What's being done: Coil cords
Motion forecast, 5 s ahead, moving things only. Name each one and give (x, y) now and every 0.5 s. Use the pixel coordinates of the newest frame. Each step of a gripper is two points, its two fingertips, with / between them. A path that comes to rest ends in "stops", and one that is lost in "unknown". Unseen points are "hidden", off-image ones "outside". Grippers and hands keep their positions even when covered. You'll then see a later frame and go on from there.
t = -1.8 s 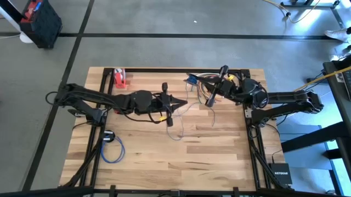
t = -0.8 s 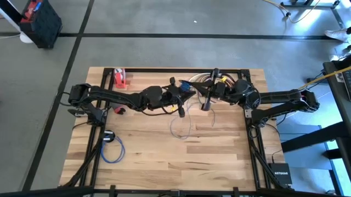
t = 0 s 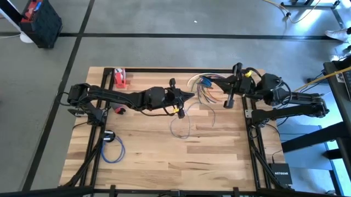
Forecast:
spool of blue wire: (206, 82) (212, 79) (207, 85) (197, 90) (184, 86) (181, 78) (189, 71) (196, 64) (190, 67) (182, 71) (174, 76)
thin blue wire: (190, 114) (191, 113) (189, 111) (186, 110) (185, 110) (188, 111) (190, 108) (190, 105) stops
robot's left gripper: (193, 96)/(194, 96) (194, 96)/(194, 96) (191, 95)/(191, 95) (175, 82)/(175, 82) (177, 87)/(177, 87) (187, 90)/(187, 90) (188, 87)/(188, 87) (188, 87)/(188, 87) (179, 77)/(179, 77) (177, 79)/(177, 79) (185, 85)/(185, 85)
robot's right gripper: (214, 79)/(214, 79) (221, 76)/(221, 75) (221, 77)/(221, 76) (201, 87)/(201, 87) (186, 81)/(186, 81) (183, 75)/(183, 75) (196, 68)/(197, 68) (207, 56)/(208, 56) (200, 78)/(200, 78) (189, 74)/(189, 74) (178, 71)/(178, 71)

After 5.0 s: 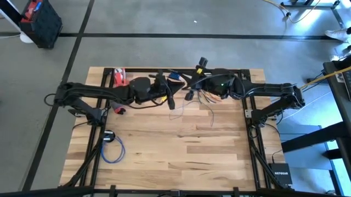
spool of blue wire: (174, 76) (184, 63) (191, 57) (194, 67) (191, 76) (178, 72) (176, 68) (183, 59) (189, 64) (190, 75) (182, 71)
thin blue wire: (189, 105) (190, 101) (191, 100) (190, 100) (189, 102) (191, 106) (192, 104) (191, 97) (182, 86) (171, 80) (171, 88)
robot's left gripper: (185, 85)/(185, 85) (187, 85)/(187, 85) (187, 85)/(187, 86) (178, 77)/(178, 77) (171, 73)/(171, 73) (180, 85)/(180, 85) (185, 82)/(185, 82) (187, 84)/(187, 84) (184, 82)/(184, 82) (167, 71)/(167, 71) (168, 73)/(168, 73)
robot's right gripper: (178, 71)/(178, 71) (189, 63)/(189, 62) (205, 48)/(205, 47) (200, 64)/(200, 64) (193, 74)/(193, 74) (179, 68)/(179, 67) (179, 64)/(179, 64) (192, 52)/(192, 51) (195, 56)/(195, 56) (194, 72)/(194, 71) (183, 67)/(183, 67)

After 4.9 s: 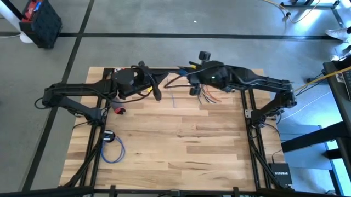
spool of blue wire: (183, 72) (176, 70) (173, 66) (187, 58) (196, 68) (195, 82) (185, 78) (174, 74) (171, 69) (175, 71) (180, 74)
thin blue wire: (171, 88) (175, 91) (179, 92) (183, 82) (180, 79) (169, 74) (169, 85) (177, 103) (180, 92) (180, 89) (179, 86)
robot's left gripper: (168, 72)/(168, 72) (176, 81)/(176, 81) (182, 84)/(182, 84) (184, 85)/(184, 85) (177, 78)/(177, 78) (165, 68)/(165, 68) (168, 76)/(168, 76) (176, 84)/(176, 84) stops
robot's right gripper: (186, 68)/(186, 68) (173, 68)/(173, 68) (176, 63)/(176, 62) (196, 51)/(196, 51) (201, 65)/(202, 65) (199, 79)/(199, 79) (188, 74)/(188, 74) (175, 71)/(175, 71) (177, 63)/(177, 62) (180, 64)/(180, 64) (190, 68)/(190, 68)

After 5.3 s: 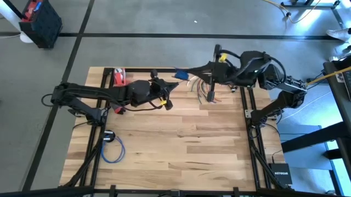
spool of blue wire: (182, 75) (179, 77) (175, 79) (174, 78) (177, 73) (180, 68) (181, 69) (180, 74) (179, 78) (180, 74) (182, 71)
thin blue wire: (178, 84) (175, 85) (171, 87) (170, 88) (173, 88) (175, 88) (175, 89) (173, 90) (171, 91) (174, 89) (177, 87)
robot's left gripper: (178, 82)/(178, 82) (171, 77)/(171, 77) (164, 79)/(164, 79) (172, 87)/(172, 87) (176, 87)/(176, 87) (177, 89)/(177, 89) (170, 78)/(170, 78) (164, 76)/(164, 76) (171, 82)/(171, 82) (179, 86)/(179, 86) (178, 86)/(178, 86)
robot's right gripper: (188, 72)/(188, 71) (193, 85)/(193, 84) (187, 82)/(187, 82) (168, 75)/(168, 75) (172, 67)/(172, 67) (186, 61)/(186, 61) (191, 73)/(191, 72) (190, 79)/(191, 79) (176, 74)/(176, 73) (169, 73)/(169, 73) (180, 65)/(180, 64)

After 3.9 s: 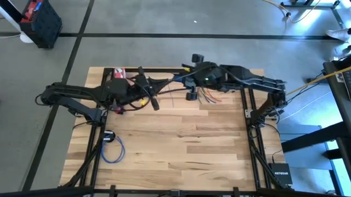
spool of blue wire: (179, 78) (180, 75) (181, 72) (188, 75) (185, 97) (179, 115) (178, 118) (177, 117) (177, 117) (177, 117) hidden
thin blue wire: (171, 91) (173, 89) (176, 88) (176, 90) (171, 101) (169, 110) (168, 112) (168, 113) (167, 116) (166, 121) hidden
robot's left gripper: (168, 80)/(168, 80) (179, 86)/(179, 86) (178, 85)/(178, 85) (176, 88)/(176, 88) (174, 96)/(174, 96) (170, 101)/(170, 101) (170, 101)/(170, 101) (170, 101)/(170, 101) (177, 106)/(177, 106) (182, 114)/(182, 114) (177, 116)/(177, 116)
robot's right gripper: (180, 74)/(180, 74) (169, 73)/(169, 73) (175, 68)/(175, 67) (195, 68)/(195, 68) (186, 93)/(186, 93) (181, 115)/(181, 115) (179, 119)/(179, 118) (181, 121)/(180, 117) (195, 124)/(194, 119) (195, 115)/(195, 110) (195, 116)/(195, 111)

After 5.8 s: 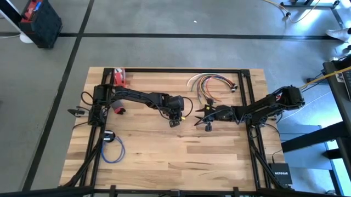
robot's right gripper: (195, 116)/(195, 111) (195, 112)/(196, 108) (195, 115)/(196, 110) (185, 118)/(185, 113) (182, 115)/(182, 110) (179, 118)/(178, 113) (183, 115)/(183, 115) (190, 119)/(190, 118) (183, 111)/(182, 108) (181, 114)/(180, 108) (187, 119)/(186, 114)

